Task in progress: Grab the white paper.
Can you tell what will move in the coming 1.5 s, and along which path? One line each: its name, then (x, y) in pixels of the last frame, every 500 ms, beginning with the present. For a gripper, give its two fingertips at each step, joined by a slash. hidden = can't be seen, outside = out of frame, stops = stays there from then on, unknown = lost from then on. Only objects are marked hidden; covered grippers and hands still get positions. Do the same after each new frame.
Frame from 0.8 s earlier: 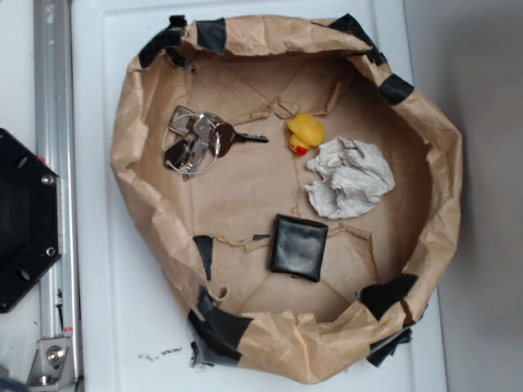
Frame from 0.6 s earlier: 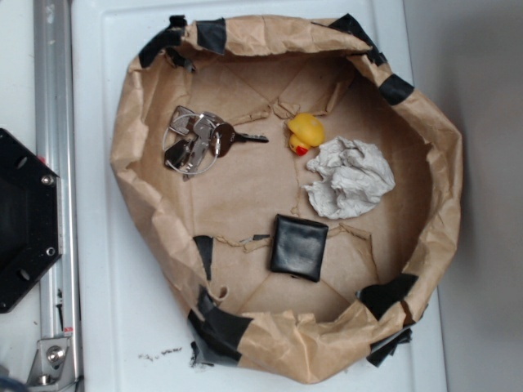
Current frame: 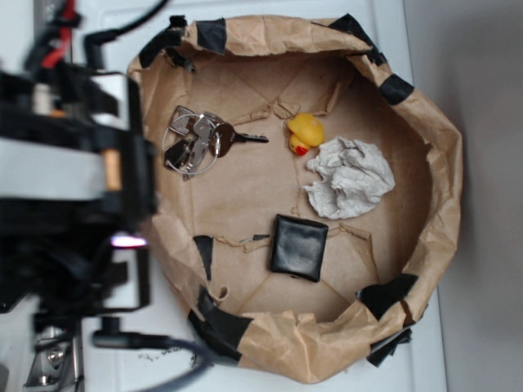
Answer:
crumpled white paper: (350, 177) (349, 176) (346, 169) (344, 163)
black robot gripper: (114, 122)/(114, 225) (303, 127)/(295, 221) (326, 131)/(319, 204) (348, 134)/(343, 187)

